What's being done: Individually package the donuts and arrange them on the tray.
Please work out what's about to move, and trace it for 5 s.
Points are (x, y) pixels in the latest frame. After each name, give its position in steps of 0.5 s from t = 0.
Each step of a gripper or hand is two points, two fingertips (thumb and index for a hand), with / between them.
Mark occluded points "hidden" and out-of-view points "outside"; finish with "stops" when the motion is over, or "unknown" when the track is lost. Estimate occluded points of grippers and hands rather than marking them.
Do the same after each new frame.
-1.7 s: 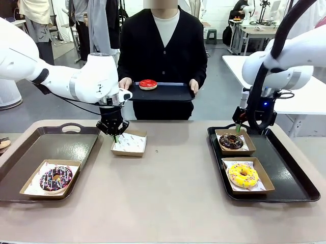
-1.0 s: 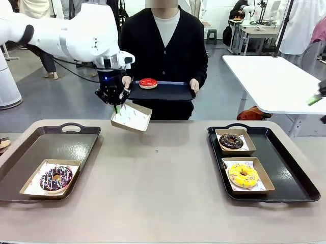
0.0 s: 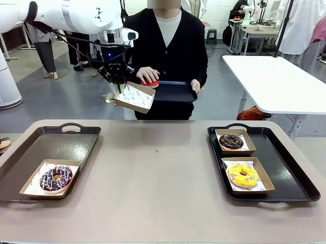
cardboard box with paper liner: (135, 98) (135, 98) (135, 98) (135, 98) (135, 99) (135, 99) (135, 99) (135, 99) (134, 98) (106, 95) (70, 114)
red glazed donut: (150, 83) (149, 82) (147, 78) (142, 88) (139, 97) (139, 99) (139, 100) (139, 100) (138, 100) (110, 97) (75, 117)
small black serving tray: (162, 91) (162, 92) (161, 93) (162, 94) (161, 94) (157, 95) (155, 96) (155, 96) (155, 96) (174, 91) (203, 85)
hand on the left: (143, 83)/(158, 79) (143, 82)/(159, 81) (140, 78)/(159, 79) (133, 88)/(153, 93) (126, 95)/(140, 102) (120, 95)/(124, 100) (116, 95)/(115, 99) (116, 95)/(115, 99) (116, 95)/(115, 99) (143, 91)/(142, 97) (178, 88)/(179, 94)
hand on the right: (194, 90)/(197, 94) (193, 91)/(196, 94) (192, 91)/(195, 94) (193, 91)/(196, 95) (192, 92)/(195, 95) (190, 92)/(193, 96) (188, 93)/(191, 97) (188, 93)/(191, 97) (188, 94)/(192, 97) (203, 85)/(207, 89) (217, 76)/(225, 78)
robot's left gripper: (121, 93)/(121, 93) (122, 93)/(121, 93) (122, 93)/(121, 93) (122, 93)/(121, 93) (122, 93)/(121, 93) (122, 93)/(121, 93) (122, 93)/(121, 93) (122, 93)/(121, 93) (121, 92)/(120, 92) (88, 89)/(88, 89) (53, 110)/(53, 110)

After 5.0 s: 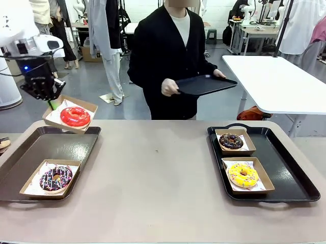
cardboard box with paper liner: (70, 114) (65, 127) (62, 135) (63, 135) (63, 136) (67, 138) (70, 140) stops
red glazed donut: (75, 117) (69, 130) (66, 138) (67, 138) (67, 139) (71, 141) (73, 142) stops
small black serving tray: (203, 85) (225, 81) (247, 80) (266, 81) (277, 85) (281, 90) stops
hand on the left: (178, 88)/(179, 94) (215, 87)/(214, 91) (250, 88)/(248, 91) (275, 90)/(273, 94) (288, 93)/(286, 97) (294, 97)/(292, 101) (290, 99)/(289, 104) (287, 99)/(286, 104) stops
hand on the right: (217, 76)/(225, 78) (224, 72)/(233, 72) (234, 70)/(243, 69) (245, 71)/(254, 70) (254, 75)/(262, 75) (260, 79)/(266, 79) (261, 81)/(267, 80) stops
robot's left gripper: (53, 110)/(53, 110) (46, 125)/(46, 125) (48, 130)/(47, 130) (48, 130)/(47, 130) (48, 130)/(47, 130) (52, 134)/(52, 134) (60, 136)/(54, 137) (63, 136)/(51, 136) (65, 134)/(47, 135) (65, 131)/(45, 132) (48, 116)/(32, 124)

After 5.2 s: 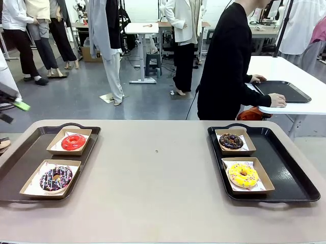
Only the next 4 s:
robot's left gripper: (24, 110)/(11, 122) outside outside outside stops

